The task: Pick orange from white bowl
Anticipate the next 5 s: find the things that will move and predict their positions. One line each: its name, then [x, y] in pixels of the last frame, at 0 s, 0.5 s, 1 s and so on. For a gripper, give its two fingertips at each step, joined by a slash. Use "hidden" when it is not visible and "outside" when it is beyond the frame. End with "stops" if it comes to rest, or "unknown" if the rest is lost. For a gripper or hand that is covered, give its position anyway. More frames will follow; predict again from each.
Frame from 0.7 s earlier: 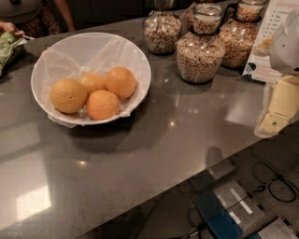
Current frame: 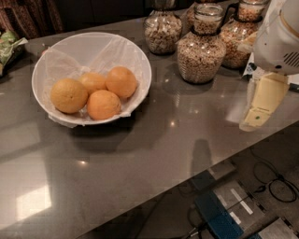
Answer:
robot gripper: [246, 128]/[239, 48] [228, 118]/[219, 41] [210, 108]/[200, 34] [195, 99]/[183, 27] [184, 93]/[171, 22] [174, 86]/[160, 17] [160, 90]/[145, 25] [156, 91]/[142, 27] [150, 92]/[136, 30] [142, 92]/[128, 35] [132, 91]/[120, 44]

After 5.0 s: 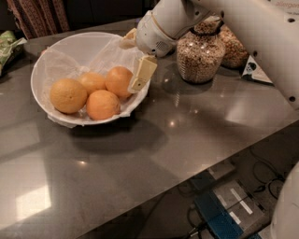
orange: [121, 82] [121, 82] [121, 82] [121, 82] [121, 82] [121, 82] [121, 82] [120, 82] [120, 83] [120, 79] [119, 65]
robot gripper: [132, 91]/[120, 44] [131, 94]/[119, 47] [130, 98]/[118, 50] [125, 98]/[114, 59] [124, 99]/[113, 63] [124, 103]/[113, 67] [123, 107]/[112, 70] [123, 104]/[113, 71] [123, 101]/[113, 71] [122, 96]/[113, 68] [124, 84]/[110, 51]

